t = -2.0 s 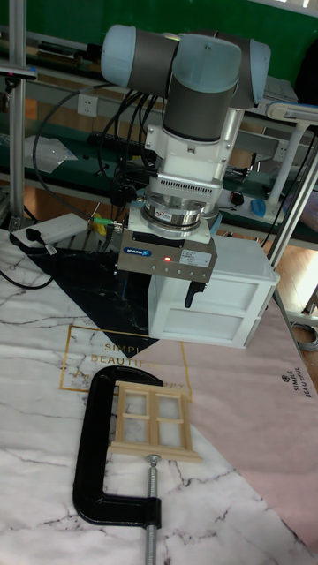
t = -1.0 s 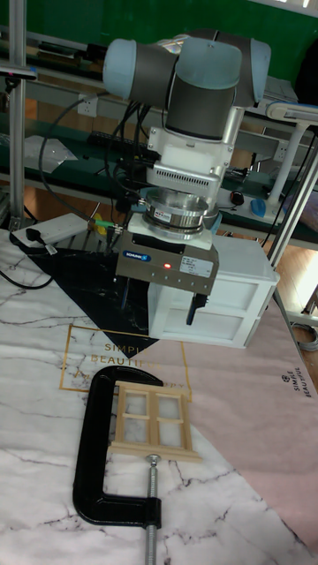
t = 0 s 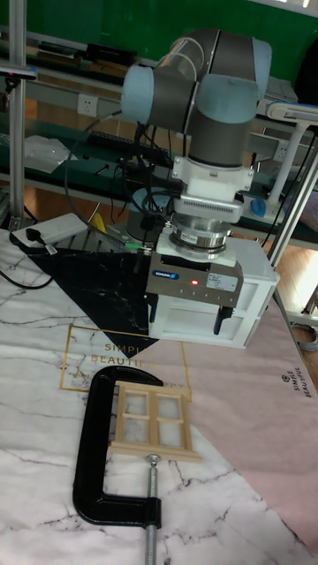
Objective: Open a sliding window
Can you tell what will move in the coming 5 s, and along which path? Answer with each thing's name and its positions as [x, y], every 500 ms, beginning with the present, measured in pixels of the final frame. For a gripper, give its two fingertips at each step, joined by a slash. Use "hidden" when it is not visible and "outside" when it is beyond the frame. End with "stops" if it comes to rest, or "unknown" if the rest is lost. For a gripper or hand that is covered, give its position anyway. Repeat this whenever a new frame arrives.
two-finger robot gripper: [152, 322]/[216, 334] [166, 326]/[228, 334] [172, 330]/[232, 334] [167, 329]/[227, 334] [162, 317]/[220, 326] [167, 317]/[224, 325] [172, 325]/[229, 330] [177, 348]/[234, 350] [178, 352]/[235, 352] [180, 355]/[237, 355] [181, 367]/[239, 368]

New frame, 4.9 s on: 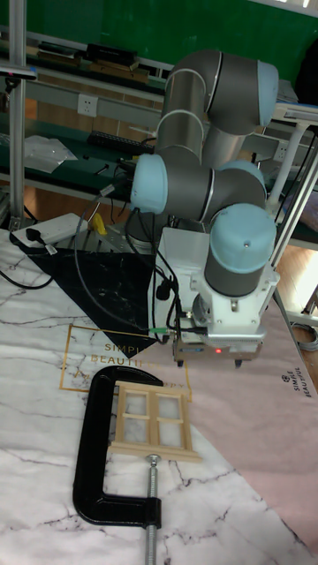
two-finger robot gripper: [180, 366]/[238, 367] [184, 369]/[242, 374] [188, 371]/[247, 381] [179, 366]/[237, 376] [169, 375]/[227, 384] [169, 377]/[228, 384] [168, 384]/[227, 390] [167, 394]/[225, 398] [166, 403]/[224, 406] [168, 412]/[227, 417] [172, 416]/[232, 422]

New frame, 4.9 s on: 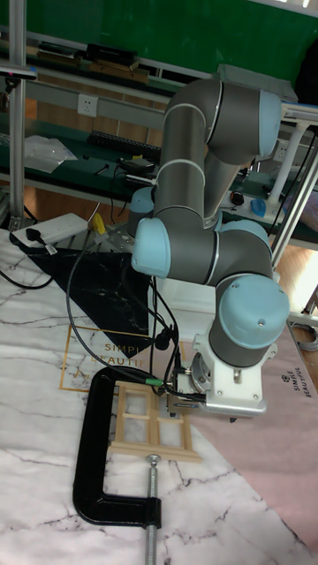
miniature wooden sliding window: [154, 421] [154, 421] [154, 421] [154, 421] [154, 422] [154, 423] [154, 424] [155, 425] [155, 426] [156, 429] [156, 432]
black C-clamp: [115, 458] [115, 458] [115, 458] [115, 458] [115, 458] [116, 459] [116, 460] [116, 461] [117, 462] [117, 465] [118, 468]
two-finger robot gripper: [172, 417]/[232, 423] [172, 415]/[231, 422] [170, 416]/[229, 423] [169, 418]/[228, 423] [169, 420]/[229, 426] [170, 424]/[230, 429] [171, 427]/[232, 433] [172, 434]/[234, 440] [173, 445]/[236, 451] [175, 442]/[238, 448] [177, 428]/[239, 435]

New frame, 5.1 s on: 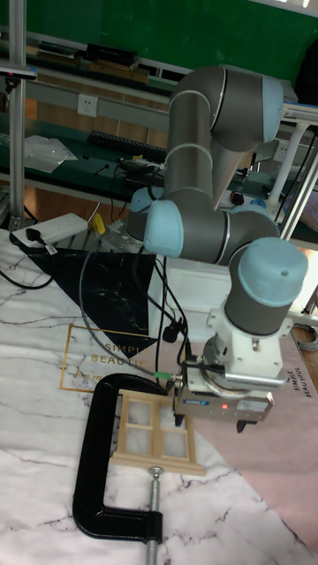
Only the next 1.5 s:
two-finger robot gripper: [178, 426]/[239, 432] [178, 416]/[242, 422] [167, 408]/[234, 412] [161, 406]/[231, 408]

